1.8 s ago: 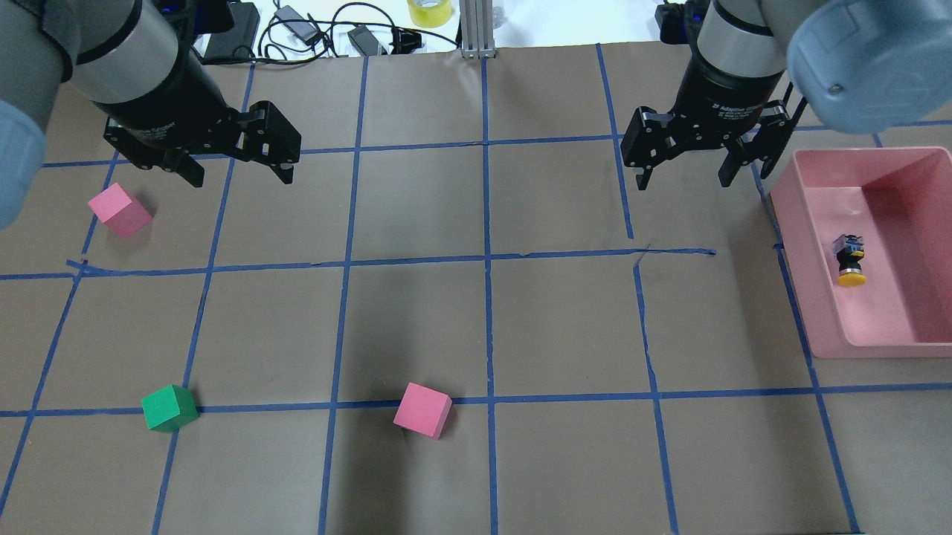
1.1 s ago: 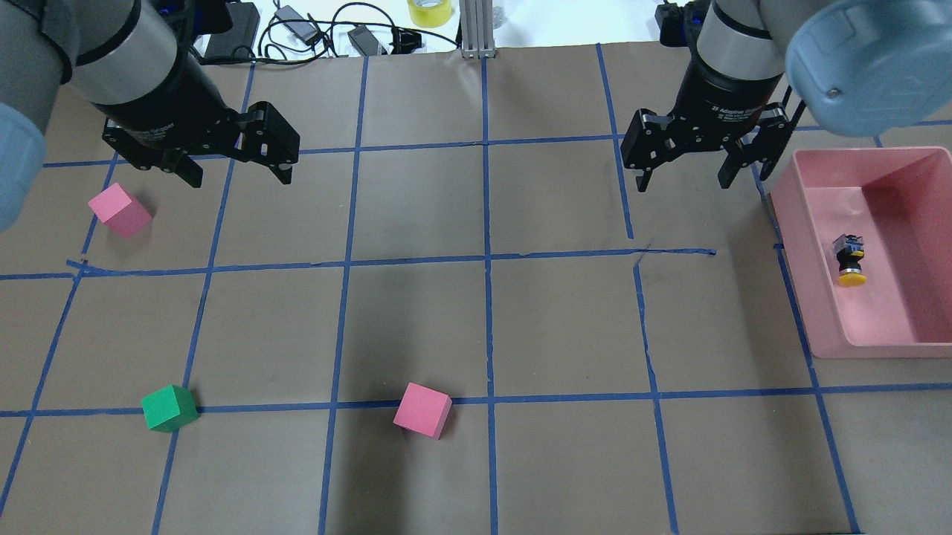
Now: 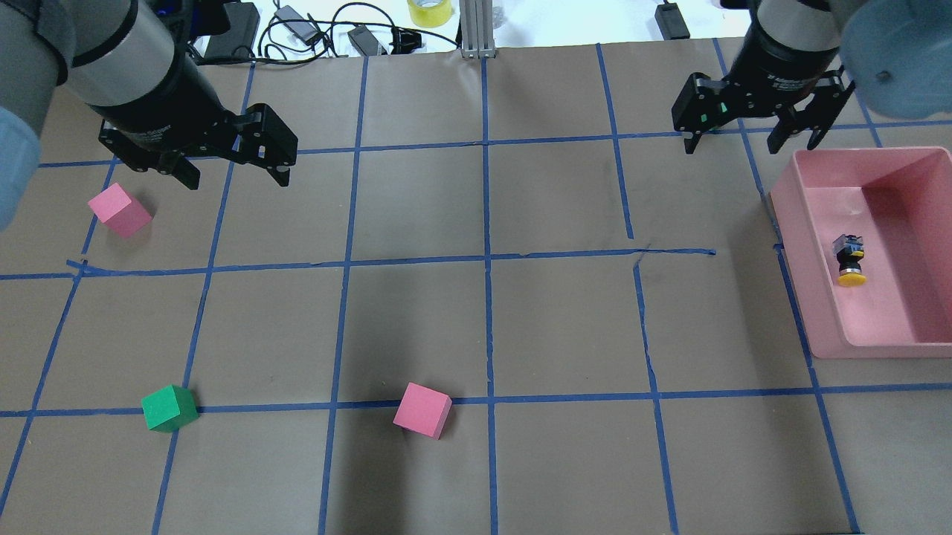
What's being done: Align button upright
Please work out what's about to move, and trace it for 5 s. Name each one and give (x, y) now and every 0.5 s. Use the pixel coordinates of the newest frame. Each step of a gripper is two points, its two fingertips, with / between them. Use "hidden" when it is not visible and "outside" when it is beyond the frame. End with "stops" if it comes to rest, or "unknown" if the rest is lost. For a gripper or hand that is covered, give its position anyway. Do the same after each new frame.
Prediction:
yellow-capped black push button: (849, 260) (849, 260) (849, 260) (849, 260) (855, 258) (860, 256) (879, 243) (896, 207) (811, 174) (645, 163) (510, 185)
robot's right gripper: (694, 147)/(770, 147) (835, 148)/(910, 144) (917, 207)/outside (878, 249)/(940, 253) (858, 257)/(916, 263) (853, 260)/(901, 265) (874, 254)/(899, 256) (917, 220)/(945, 222) (809, 178)/(839, 178) (621, 166)/(646, 170) (495, 158)/(523, 166)

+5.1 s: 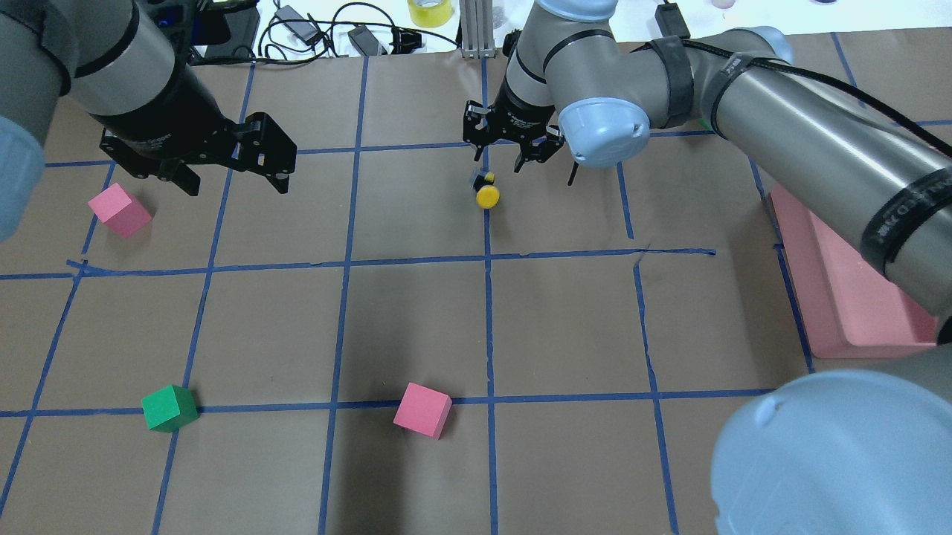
yellow-capped black push button: (485, 190) (457, 225) stops
robot's left gripper: (201, 189)/(282, 186) (203, 186)/(283, 183) (228, 190)/(303, 186) (269, 217)/(336, 211) (321, 233)/(386, 224) (379, 238)/(438, 229) (418, 234)/(472, 226) (426, 247)/(478, 240) (427, 269)/(481, 267) (433, 275)/(484, 271) (444, 256)/(494, 253)
robot's right gripper: (484, 158)/(517, 167) (563, 158)/(621, 166) (691, 150)/(755, 145) (766, 146)/(837, 138) (777, 141)/(855, 134) (782, 148)/(866, 147) (733, 151)/(818, 159) (680, 172)/(762, 178) (676, 183)/(756, 190) (670, 190)/(748, 196) (664, 196)/(742, 199)

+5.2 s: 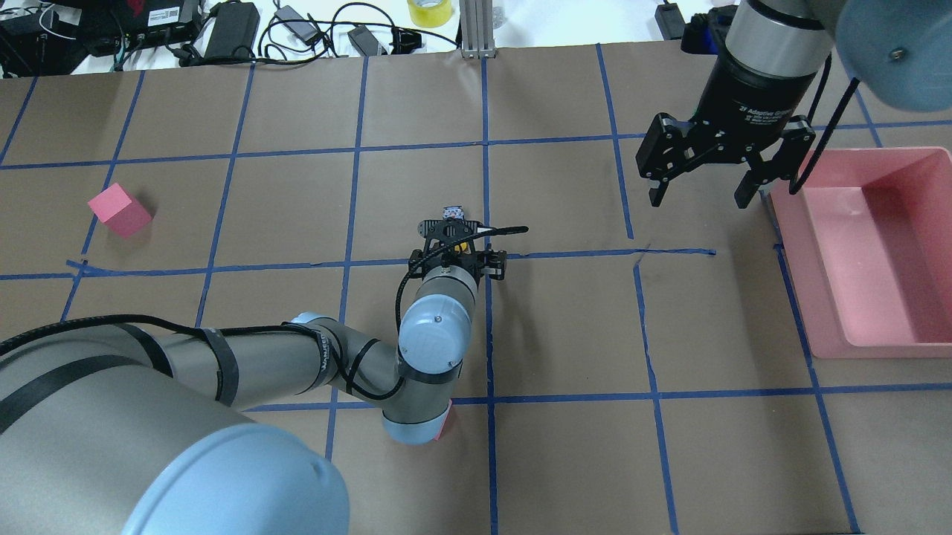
yellow-capped black push button: (454, 229) (454, 229) (454, 229) (454, 229) (451, 220) hidden (457, 224) (472, 235) (483, 243) stops
robot's left gripper: (438, 247)/(487, 247) (430, 239)/(476, 239) (435, 242)/(472, 242) (440, 242)/(467, 242) (439, 229)/(461, 228) (427, 208)/(451, 207) (435, 218)/(459, 211) (464, 245)/(483, 229) (480, 246)/(493, 226) (482, 247)/(495, 227) (473, 251)/(497, 214)
robot's right gripper: (657, 201)/(736, 203) (650, 203)/(729, 205) (653, 204)/(733, 206) (654, 204)/(734, 205) (654, 202)/(733, 204) (654, 201)/(733, 203) (653, 202)/(732, 202) (654, 202)/(733, 203) (659, 206)/(738, 206) (668, 217)/(748, 215) (668, 219)/(747, 217)

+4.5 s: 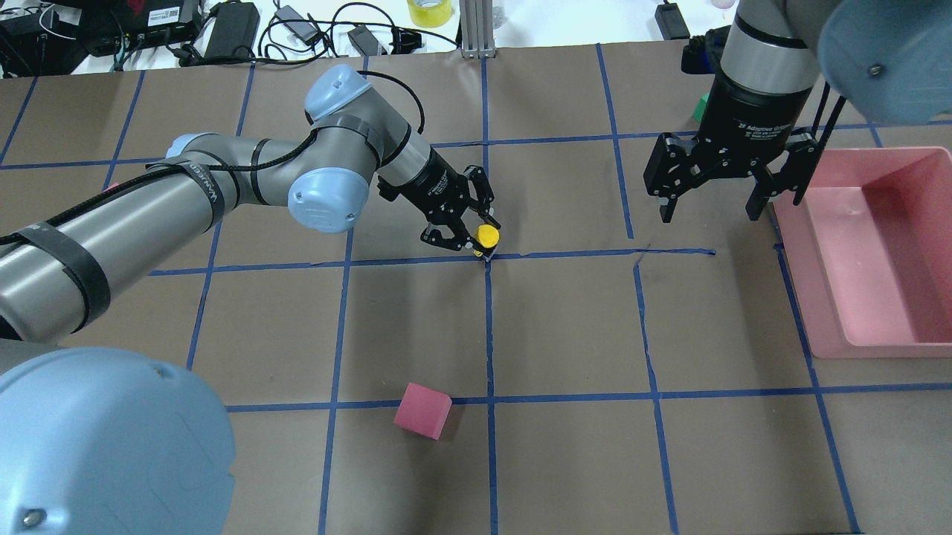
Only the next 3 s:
robot's left gripper: (482, 248)/(494, 228) (471, 251)/(498, 210) (437, 220)/(479, 177) (356, 200)/(424, 172) (279, 176)/(355, 182) (237, 150)/(312, 155) (235, 158)/(310, 159)
robot's right gripper: (668, 217)/(748, 215) (668, 218)/(747, 217) (672, 203)/(752, 202) (657, 160)/(732, 158) (654, 145)/(727, 143) (655, 149)/(728, 148) (655, 152)/(729, 152)

